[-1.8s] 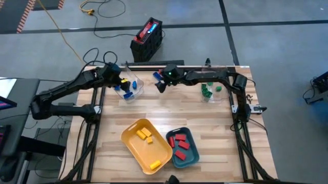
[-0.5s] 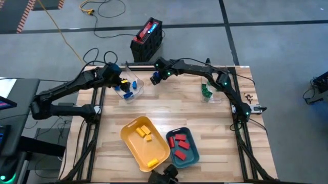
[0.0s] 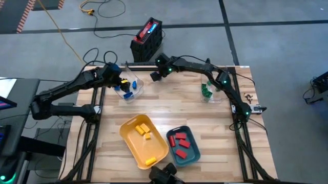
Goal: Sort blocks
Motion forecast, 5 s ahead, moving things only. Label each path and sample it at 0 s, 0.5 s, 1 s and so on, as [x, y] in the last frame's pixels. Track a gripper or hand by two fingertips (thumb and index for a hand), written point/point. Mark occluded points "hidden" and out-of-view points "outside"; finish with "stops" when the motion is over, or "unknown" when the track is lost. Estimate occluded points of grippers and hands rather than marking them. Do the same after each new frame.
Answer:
blue block: hidden [161, 82] [165, 85] [170, 90] [171, 91] [171, 91] [171, 91] [173, 92] [173, 92] [171, 92] [169, 91]
robot's left gripper: [122, 79]/[128, 82] [122, 80]/[128, 83] [122, 80]/[128, 83] [123, 80]/[129, 84] [123, 81]/[129, 84] [124, 82]/[129, 86] [124, 82]/[129, 86] [124, 82]/[129, 86] [124, 82]/[129, 86] [124, 82]/[129, 86] [129, 85]/[131, 91]
robot's right gripper: [153, 78]/[159, 75] [155, 83]/[161, 80] [160, 87]/[165, 83] [167, 89]/[173, 83] [164, 87]/[170, 82] [163, 87]/[169, 82] [167, 90]/[172, 84] [168, 96]/[174, 88] [170, 94]/[176, 86] [172, 98]/[176, 92] [171, 96]/[172, 94]

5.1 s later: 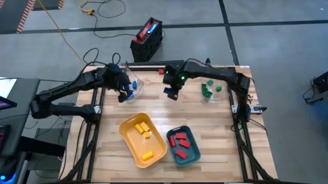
blue block: [169, 91] [159, 84] [158, 92] [159, 100] [159, 102] [154, 98] [139, 89] [127, 83] [125, 83] stops
robot's left gripper: [131, 84]/[133, 91] [150, 79]/[150, 88] [155, 85]/[154, 94] [160, 94]/[158, 102] [159, 100]/[158, 104] [158, 99]/[157, 103] [133, 82]/[134, 86] [125, 85]/[128, 89] [133, 76]/[137, 81] [150, 69]/[154, 73] [160, 69]/[165, 73]
robot's right gripper: [170, 95]/[171, 93] [160, 88]/[160, 86] [161, 97]/[161, 95] [162, 105]/[162, 103] [162, 105]/[161, 104] [160, 100]/[159, 94] [175, 75]/[178, 68] [171, 76]/[174, 68] [171, 71]/[174, 63] [172, 75]/[175, 68] [176, 65]/[180, 59]

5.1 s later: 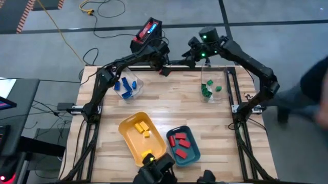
robot's left gripper: [160, 70]/[165, 74] [156, 72]/[162, 75] [161, 67]/[165, 71] [160, 55]/[164, 59] [143, 65]/[147, 68] [141, 68]/[145, 71] [141, 69]/[145, 72] [141, 68]/[146, 71] [141, 68]/[146, 71] [141, 68]/[146, 71] [138, 66]/[143, 69]
robot's right gripper: [177, 63]/[181, 57] [179, 64]/[183, 58] [179, 63]/[184, 56] [181, 69]/[185, 63] [165, 77]/[169, 71] [158, 78]/[161, 71] [156, 77]/[161, 71] [155, 77]/[159, 73] [154, 71]/[161, 69] [155, 79]/[161, 75] [144, 88]/[149, 84]

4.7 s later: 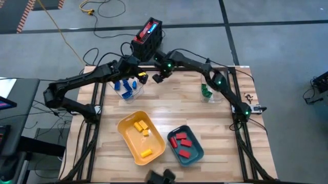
robot's left gripper: [141, 68]/[146, 71] [134, 64]/[139, 68] [135, 67]/[140, 70] [138, 70]/[142, 73] [138, 71]/[143, 74] [139, 72]/[143, 75] [138, 73]/[143, 76] [153, 72]/[156, 74] [158, 70]/[163, 71] [160, 73]/[165, 75] [156, 66]/[157, 71]
robot's right gripper: [156, 83]/[162, 80] [146, 82]/[151, 78] [157, 69]/[162, 67] [158, 74]/[162, 71] [160, 73]/[164, 71] [160, 76]/[162, 75] [160, 71]/[162, 69] [169, 56]/[171, 53] [173, 55]/[176, 53] [172, 58]/[174, 55] [170, 59]/[172, 57]

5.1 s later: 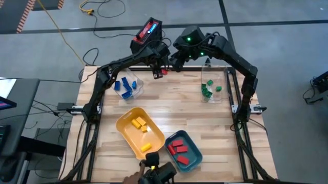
red block: [163, 72] [163, 72] [163, 73] hidden hidden [163, 73] [163, 73] [161, 85] [161, 91] [161, 94] [161, 95]
human hand: [146, 179]/[143, 163] [151, 177]/[147, 162] [153, 178]/[150, 163] [155, 179]/[152, 164] [155, 178]/[152, 163] [154, 175]/[152, 160] [153, 174]/[151, 159] [151, 181]/[151, 170] outside outside outside
robot's left gripper: [157, 65]/[158, 70] [158, 67]/[158, 72] [159, 65]/[158, 71] [161, 78]/[160, 82] [162, 66]/[162, 71] [162, 66]/[162, 70] [161, 69]/[162, 73] [161, 79]/[160, 82] [160, 79]/[160, 82] [159, 92]/[160, 94] [162, 91]/[164, 93]
robot's right gripper: [170, 60]/[171, 57] [169, 62]/[171, 59] [171, 61]/[173, 58] [171, 61]/[172, 58] [170, 64]/[172, 61] [170, 63]/[171, 60] [169, 61]/[171, 58] [170, 59]/[172, 56] [169, 61]/[171, 58] [172, 61]/[174, 58] [177, 56]/[179, 53]

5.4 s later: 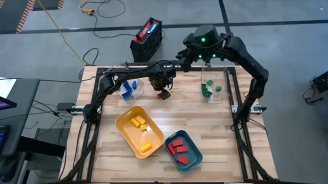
red block: [161, 95] [161, 95] [161, 94] [170, 110] [178, 135] [180, 145] stops
robot's left gripper: [158, 91]/[163, 97] [158, 95]/[161, 100] [157, 98]/[159, 99] [166, 105]/[166, 108] [178, 138]/[178, 141] [176, 142]/[174, 148] [180, 131]/[178, 140] [155, 109]/[155, 117] [137, 102]/[138, 107] [130, 103]/[131, 105] [124, 109]/[124, 111]
robot's right gripper: [176, 58]/[178, 55] [176, 57]/[178, 55] [176, 57]/[179, 54] [196, 43]/[199, 41] [205, 58]/[209, 55] [201, 66]/[205, 64] [210, 65]/[214, 63] [207, 70]/[210, 69] [197, 74]/[198, 74] [209, 84]/[209, 84] [213, 92]/[214, 91]

